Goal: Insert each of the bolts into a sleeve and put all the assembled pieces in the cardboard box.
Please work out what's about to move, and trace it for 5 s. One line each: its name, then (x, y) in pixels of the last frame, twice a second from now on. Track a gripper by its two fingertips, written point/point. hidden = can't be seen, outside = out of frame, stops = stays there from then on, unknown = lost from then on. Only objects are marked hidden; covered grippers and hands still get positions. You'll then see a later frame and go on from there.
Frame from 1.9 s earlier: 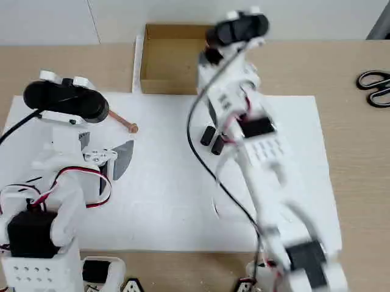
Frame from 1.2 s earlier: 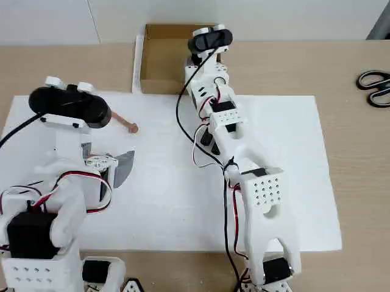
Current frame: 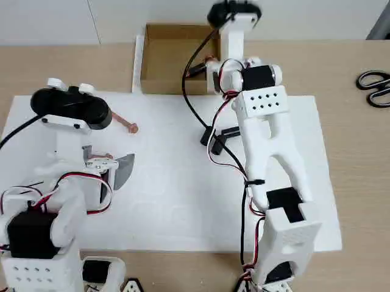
black sleeve: (219, 145) (219, 145) (219, 145) (218, 138) (218, 123) (237, 121) (256, 120) (275, 118) stops
copper bolt: (122, 121) (122, 121) (122, 121) (122, 121) (122, 121) (122, 121) (122, 121) (122, 121) (123, 121) (125, 119) (130, 110)
left gripper: (91, 146)/(134, 154) (92, 150)/(135, 158) (93, 151)/(135, 159) (93, 151)/(135, 159) (93, 151)/(135, 159) (101, 138)/(128, 148) (109, 125)/(121, 137) (117, 112)/(115, 127) (124, 116)/(119, 133) (128, 119)/(124, 134) (132, 116)/(129, 130)
right gripper: (214, 74)/(245, 66) (208, 111)/(236, 111) (206, 137)/(229, 145) (211, 134)/(225, 140) (212, 120)/(225, 125) (231, 119)/(244, 123) (249, 118)/(263, 120) (268, 116)/(282, 118) stops

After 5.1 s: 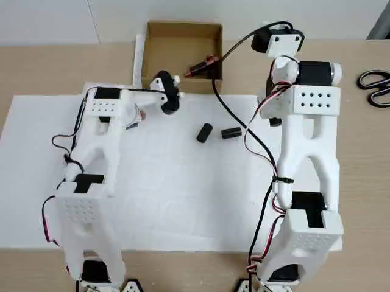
copper bolt: (130, 110) (122, 118) stops
copper bolt: hidden hidden (73, 172) (73, 172) (73, 172) (73, 172) (73, 172) (73, 172) (74, 172) (70, 157) (84, 135)
left gripper: (132, 116)/(130, 129) (130, 112)/(129, 123) (107, 97)/(112, 102) (83, 136)/(93, 136) (60, 175)/(74, 170) (65, 180)/(82, 174) (64, 177)/(82, 170) (65, 177)/(81, 170) (68, 176)/(81, 171) (65, 156)/(75, 153) (81, 129)/(88, 132)
right gripper: (268, 116)/(283, 118) (268, 116)/(283, 118) (268, 116)/(283, 118) (268, 116)/(283, 118) (268, 116)/(283, 118) (268, 116)/(283, 118) (268, 116)/(283, 118) (268, 116)/(283, 118) (268, 116)/(283, 118) (269, 115)/(284, 117) (289, 107)/(304, 109)

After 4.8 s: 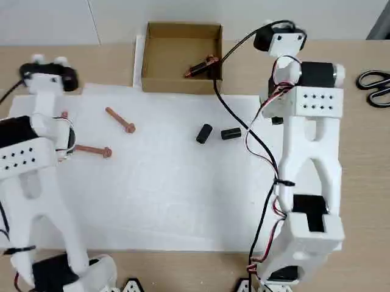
copper bolt: (93, 150) hidden (93, 150) (93, 150) hidden (93, 150) hidden hidden hidden (88, 156) (88, 156)
copper bolt: (62, 135) (116, 134) hidden (143, 156) (143, 156) (143, 156) (143, 156) (142, 156) (140, 158) (139, 156) (142, 140)
left gripper: (57, 129)/(66, 129) (116, 130)/(121, 136) (133, 152)/(133, 161) (140, 151)/(141, 166) (118, 135)/(137, 145) (111, 122)/(136, 130) (118, 143)/(140, 134) (124, 161)/(142, 143) (128, 161)/(140, 149) (131, 157)/(140, 150) (136, 136)/(146, 133)
right gripper: (271, 114)/(285, 116) (317, 95)/(333, 97) (324, 97)/(341, 100) (324, 97)/(341, 100) (324, 97)/(341, 100) (324, 97)/(341, 100) (323, 99)/(340, 101) (322, 100)/(339, 102) (322, 100)/(339, 102) (322, 100)/(338, 102) (315, 103)/(332, 104)

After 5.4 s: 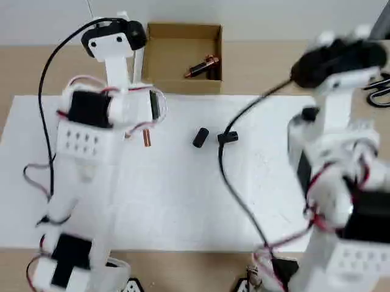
black sleeve: (310, 116) (260, 169) (229, 165) (225, 167) (222, 167) (222, 167) (222, 167) stops
copper bolt: (146, 123) (130, 108) (174, 99) (201, 114) (217, 124) (217, 126) (216, 128) (216, 138) (215, 149) (216, 158) (217, 166)
left gripper: (141, 114)/(151, 114) (126, 108)/(136, 108) (170, 99)/(181, 99) (197, 113)/(207, 114) (213, 122)/(223, 124) (212, 124)/(223, 127) (212, 126)/(222, 129) (211, 136)/(222, 139) (211, 146)/(221, 149) (200, 151)/(217, 156) (176, 147)/(207, 159)
right gripper: (299, 119)/(319, 116) (252, 165)/(267, 161) (221, 166)/(236, 160) (217, 167)/(231, 161) (214, 168)/(228, 162) (214, 168)/(228, 162) (213, 168)/(228, 162) (212, 168)/(227, 162) (211, 168)/(226, 162) stops

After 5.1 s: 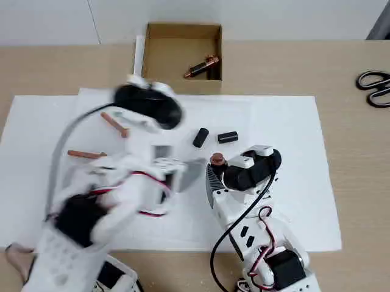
black sleeve: (219, 168) (226, 133) (204, 60) (197, 52) (201, 62) (206, 72) (206, 72) (206, 72) hidden hidden hidden
black sleeve: (200, 137) (200, 137) (200, 137) (200, 137) (200, 137) (200, 137) (200, 137) (200, 137) (200, 138) (198, 138) (212, 139)
copper bolt: (218, 167) (230, 148) hidden hidden hidden (207, 66) stops
left gripper: (171, 146)/(205, 159) (93, 144)/(132, 150) (96, 152)/(132, 157) (96, 154)/(133, 159) (96, 154)/(133, 160) (96, 154)/(133, 161) (99, 163)/(134, 168) (101, 166)/(135, 172) stops
right gripper: (209, 166)/(227, 161) (217, 132)/(233, 127) (196, 60)/(212, 55) (189, 54)/(206, 50) (200, 60)/(222, 56) (211, 67)/(238, 62) (200, 103)/(226, 102) (191, 116)/(217, 117) (185, 127)/(210, 131) (189, 131)/(207, 134) (205, 134)/(219, 136)

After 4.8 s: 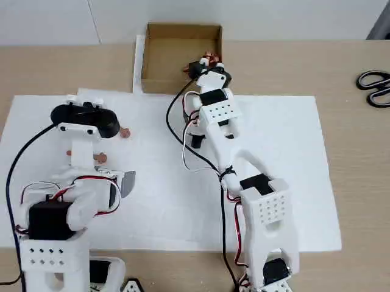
black sleeve: (197, 139) (233, 140) (241, 150) (241, 162) (242, 163) (246, 146) (248, 147) (249, 150) (248, 152) (248, 157) (248, 160)
copper bolt: (116, 125) (116, 125) (116, 125) (116, 125) (116, 125) (116, 125) (116, 125) (116, 125) (118, 120) (121, 111) (122, 106)
left gripper: (101, 166)/(135, 172) (101, 166)/(135, 172) (101, 166)/(135, 172) (101, 166)/(135, 172) (98, 163)/(134, 168) (89, 136)/(118, 139) (99, 126)/(125, 122) (108, 127)/(129, 118) (112, 124)/(129, 116) (116, 115)/(129, 110) (118, 109)/(129, 107)
right gripper: (191, 134)/(205, 136) (227, 135)/(241, 135) (234, 145)/(248, 144) (234, 157)/(248, 156) (235, 159)/(249, 158) (240, 146)/(254, 143) (242, 147)/(256, 145) (242, 150)/(256, 147) (242, 152)/(256, 150) (241, 157)/(255, 154) (241, 159)/(255, 156)

